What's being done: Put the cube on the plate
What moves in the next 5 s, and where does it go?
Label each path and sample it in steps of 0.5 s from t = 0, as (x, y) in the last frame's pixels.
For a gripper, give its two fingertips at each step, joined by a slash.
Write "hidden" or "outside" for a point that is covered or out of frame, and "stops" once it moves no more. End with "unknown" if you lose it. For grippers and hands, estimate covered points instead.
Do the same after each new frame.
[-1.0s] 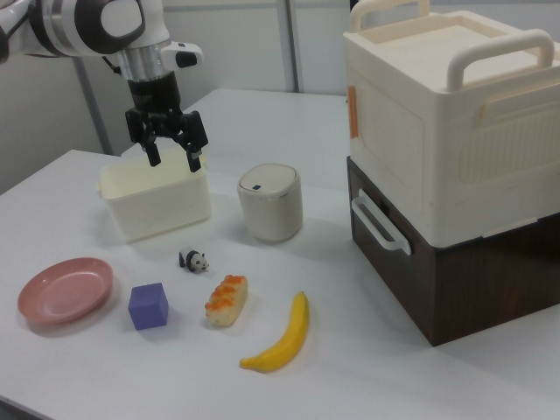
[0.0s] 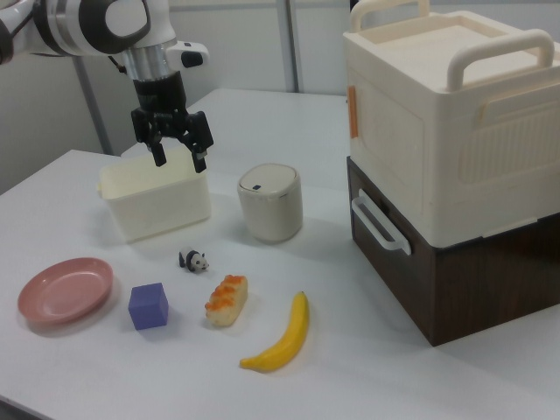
purple cube: (149, 306) (149, 306) (149, 306) (149, 306) (144, 303) (126, 292) (108, 282) (88, 276) (70, 281) stops
gripper: (201, 171)/(164, 166) (200, 173)/(164, 168) (192, 195)/(152, 193) (175, 243)/(132, 245) (171, 288)/(129, 292) (161, 303)/(133, 306) (147, 288)/(121, 291) (94, 266)/(69, 270) (80, 263)/(40, 269) (117, 236)/(80, 239) (177, 187)/(144, 186)

